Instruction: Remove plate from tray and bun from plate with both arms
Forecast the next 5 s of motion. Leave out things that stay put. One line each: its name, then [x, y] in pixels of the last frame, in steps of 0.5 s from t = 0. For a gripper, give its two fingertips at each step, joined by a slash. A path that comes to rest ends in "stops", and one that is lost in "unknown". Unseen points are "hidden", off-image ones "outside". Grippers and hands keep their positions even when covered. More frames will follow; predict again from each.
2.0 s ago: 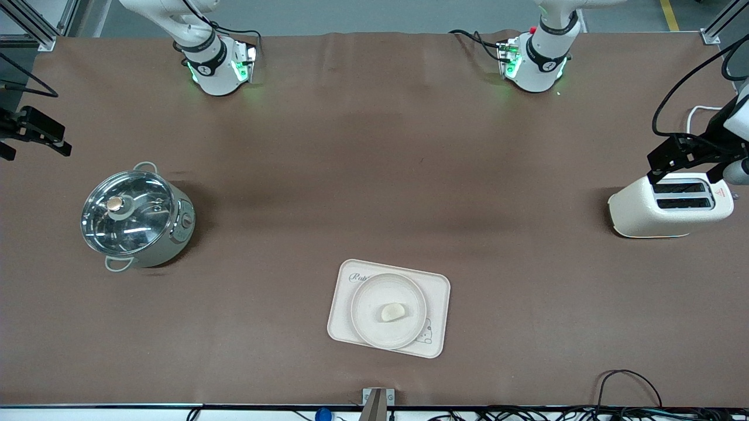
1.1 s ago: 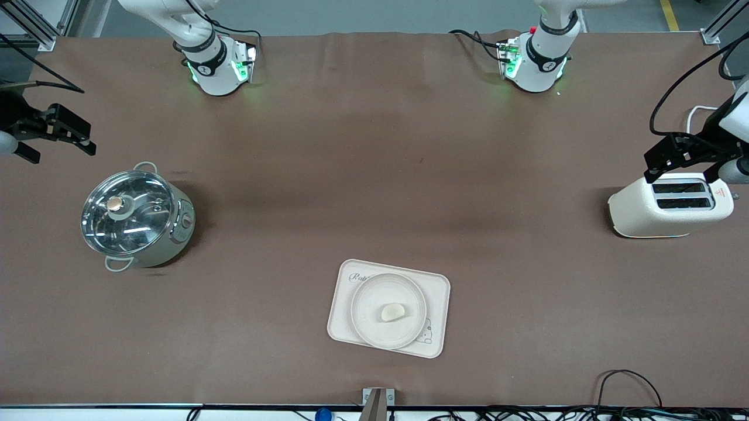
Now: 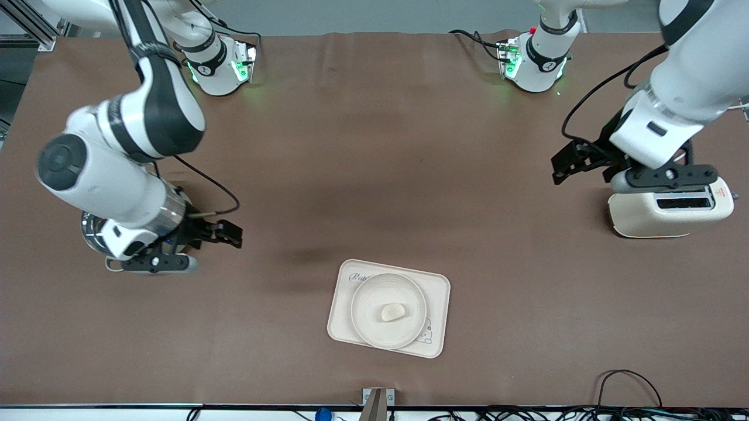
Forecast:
round white plate: [389, 311] [389, 311] [389, 311] [389, 311] [389, 311] [391, 307] [397, 300] [395, 289] [387, 260] [386, 224] [394, 209]
small pale bun: [392, 312] [392, 312] [392, 312] [392, 312] [392, 312] [395, 308] [401, 301] [400, 289] [392, 260] [392, 225] [399, 210]
robot's left gripper: [558, 180]/[603, 178] [574, 165]/[623, 161] stops
robot's right gripper: [201, 245]/[239, 245] [272, 261]/[306, 266] [328, 287]/[359, 292] [339, 300]/[361, 304] [348, 303]/[360, 305] [353, 306]/[354, 306] [357, 303]/[358, 303] [360, 288]/[362, 288] [348, 274]/[349, 274] [351, 225]/[352, 225] [362, 217]/[363, 216]

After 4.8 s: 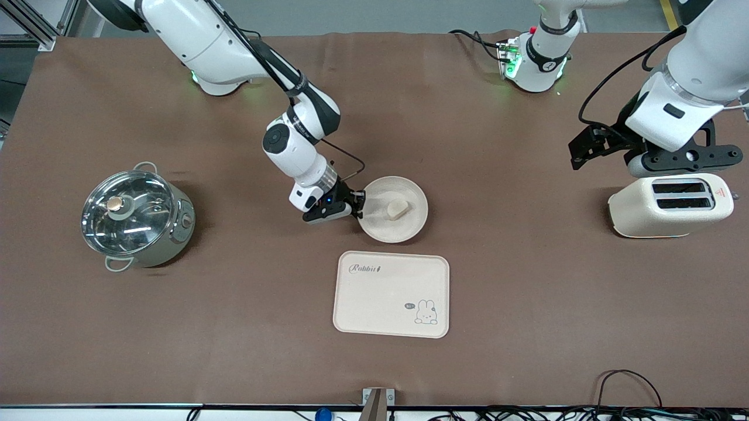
robot's left gripper: [576, 165]/[624, 162] [575, 165]/[624, 161] [575, 165]/[624, 162] [578, 165]/[626, 162] [513, 196]/[556, 194] [419, 228]/[454, 222] [391, 218]/[422, 212] [388, 210]/[416, 205] [396, 210]/[408, 208] [446, 223]/[450, 223] [524, 237]/[528, 237]
robot's right gripper: [359, 217]/[360, 217] [363, 216]/[366, 215] [352, 216]/[372, 214] [258, 219]/[291, 219] [159, 228]/[197, 229] [80, 201]/[124, 201] [8, 144]/[59, 145] [9, 145]/[60, 146] [27, 148]/[78, 147] stops

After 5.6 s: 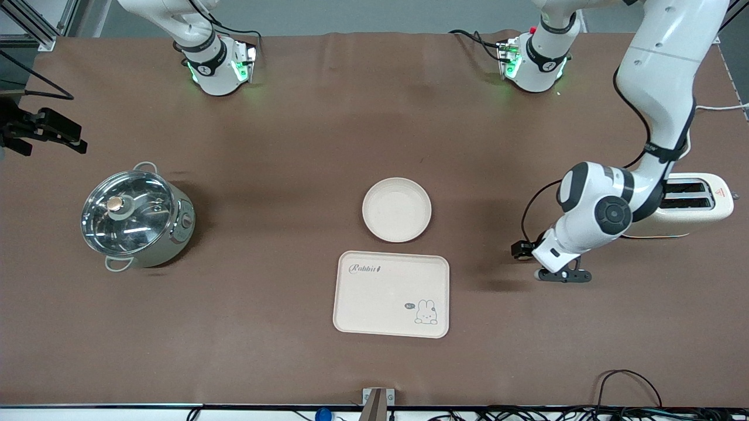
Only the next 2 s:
robot's left gripper: [517, 255]/[543, 256] [554, 238]/[594, 239] [607, 168]/[660, 166] [607, 152]/[662, 150] [606, 156]/[659, 154]

